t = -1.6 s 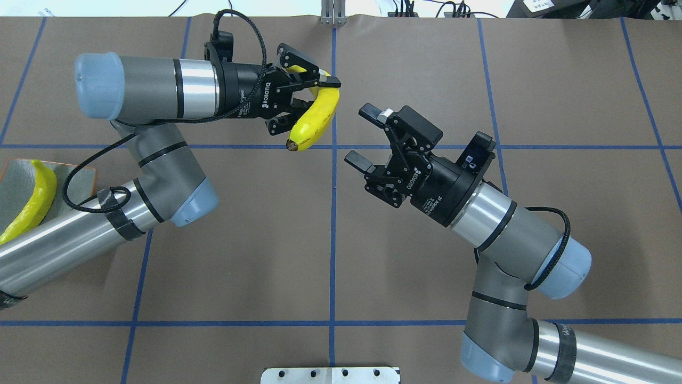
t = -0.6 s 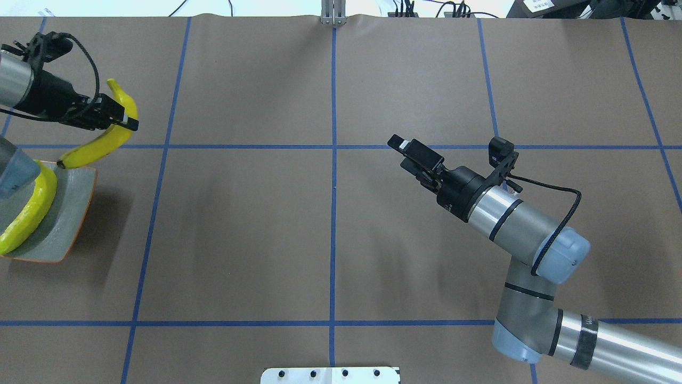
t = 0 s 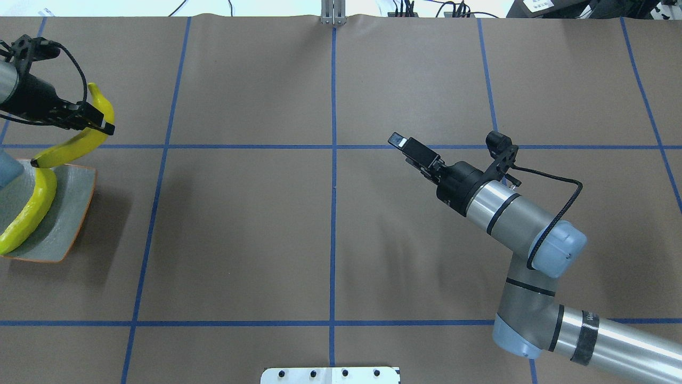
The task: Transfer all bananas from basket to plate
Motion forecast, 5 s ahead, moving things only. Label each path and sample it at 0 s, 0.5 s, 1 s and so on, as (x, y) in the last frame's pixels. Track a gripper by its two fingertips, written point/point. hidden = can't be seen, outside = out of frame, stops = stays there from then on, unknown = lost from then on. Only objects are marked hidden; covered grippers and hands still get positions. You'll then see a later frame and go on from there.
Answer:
yellow banana: (86, 134) (66, 146) (46, 158) (29, 172) (24, 199) (28, 209) (35, 216) (38, 217) stops
robot's left gripper: (96, 127)/(109, 128) (75, 107)/(90, 113) (47, 122)/(64, 128) (36, 168)/(54, 174) (27, 194)/(46, 199) (32, 205)/(50, 210) (44, 211)/(61, 215) (50, 209)/(67, 213) (51, 208)/(68, 213) (43, 203)/(77, 212) (53, 194)/(92, 206)

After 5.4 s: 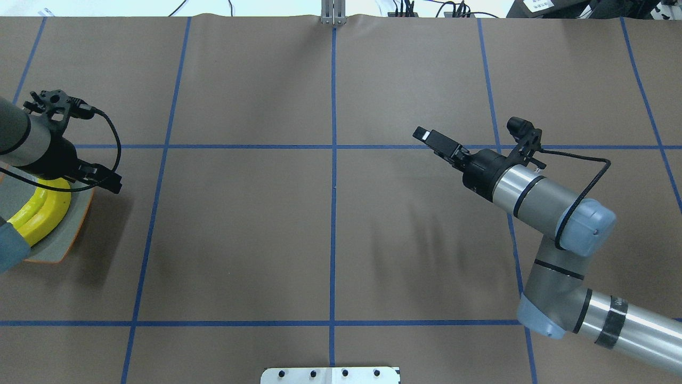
robot's left gripper: (82, 176)/(122, 186) (94, 168)/(134, 177) (94, 168)/(135, 177) (95, 169)/(135, 178) (97, 171)/(138, 179) stops
robot's right gripper: (422, 129)/(441, 145) (509, 94)/(530, 108) (650, 77)/(674, 89) outside outside outside outside outside outside outside outside

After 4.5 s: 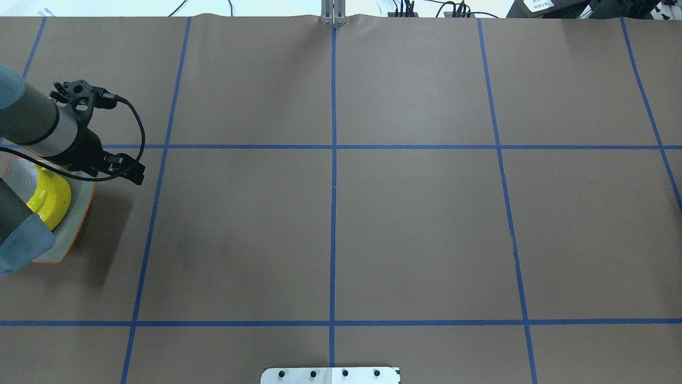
yellow banana: hidden hidden hidden hidden hidden hidden (681, 113) (597, 103) (494, 99) (431, 109) (396, 125)
robot's left gripper: (100, 172)/(141, 180) (101, 172)/(142, 179) (102, 172)/(143, 179) (102, 172)/(143, 178) (105, 170)/(146, 177) (120, 162)/(161, 167) (156, 142)/(197, 144) (203, 125)/(242, 124) (249, 124)/(287, 119) (303, 131)/(341, 123) (337, 141)/(372, 134)
robot's right gripper: outside outside outside outside outside outside outside (582, 59)/(596, 67) (482, 60)/(497, 69) (423, 70)/(438, 81) (392, 84)/(405, 96)

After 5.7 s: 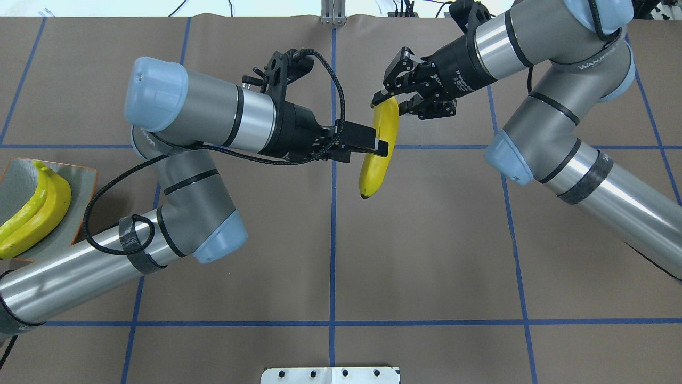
yellow banana: (380, 147) (375, 154) (371, 162) (369, 167) (355, 161) (302, 143) (203, 124) (142, 120) (94, 112) (34, 113) (9, 135)
robot's left gripper: (351, 154)/(385, 149) (357, 166)/(391, 162) (361, 163)/(394, 159) (370, 165)/(393, 162) (373, 165)/(387, 164) (309, 145)/(323, 143) (208, 122)/(219, 122) (146, 132)/(157, 135) (103, 118)/(115, 125) (26, 118)/(41, 129) outside
robot's right gripper: (374, 102)/(388, 114) (368, 107)/(382, 119) (361, 115)/(376, 127) (359, 118)/(375, 131) (362, 106)/(393, 132) (411, 96)/(441, 125) (449, 93)/(477, 118) (454, 92)/(482, 115) (451, 90)/(479, 113) (439, 95)/(467, 117) (427, 105)/(456, 125)

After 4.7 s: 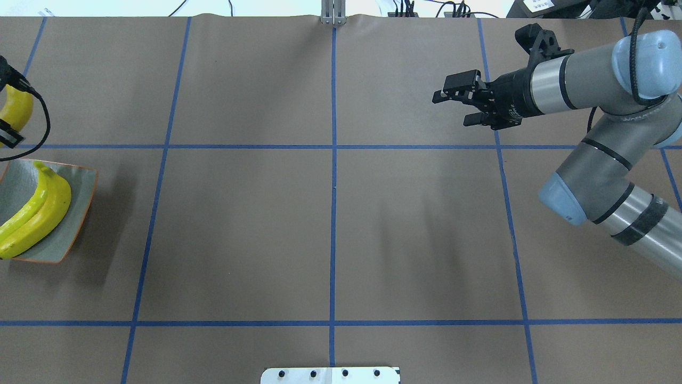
yellow banana: (13, 115) (6, 146) (0, 176) (9, 183) (17, 190) (19, 194) (20, 191) stops
robot's left gripper: (4, 126)/(20, 138) outside outside outside outside outside/(14, 214) (11, 163)/(46, 196) (61, 153)/(100, 179) (83, 149)/(124, 170) stops
robot's right gripper: (434, 99)/(462, 120) (426, 106)/(454, 126) (422, 106)/(451, 126) (421, 106)/(450, 127) (420, 104)/(449, 125) (420, 102)/(448, 124) (446, 98)/(473, 122) (547, 110)/(576, 127) outside outside outside

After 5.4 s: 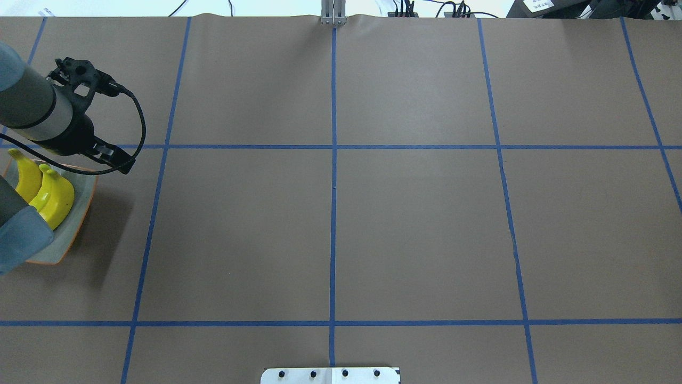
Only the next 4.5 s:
robot's left gripper: (85, 150)/(127, 168) (85, 150)/(127, 168) (85, 150)/(128, 168) (86, 150)/(128, 168) (86, 150)/(128, 168) (87, 149)/(129, 168) (91, 148)/(133, 166) (124, 128)/(168, 142) (175, 120)/(216, 127) (184, 123)/(224, 130)
robot's right gripper: outside outside outside outside outside outside outside outside (666, 55)/(677, 67) (597, 51)/(611, 61)

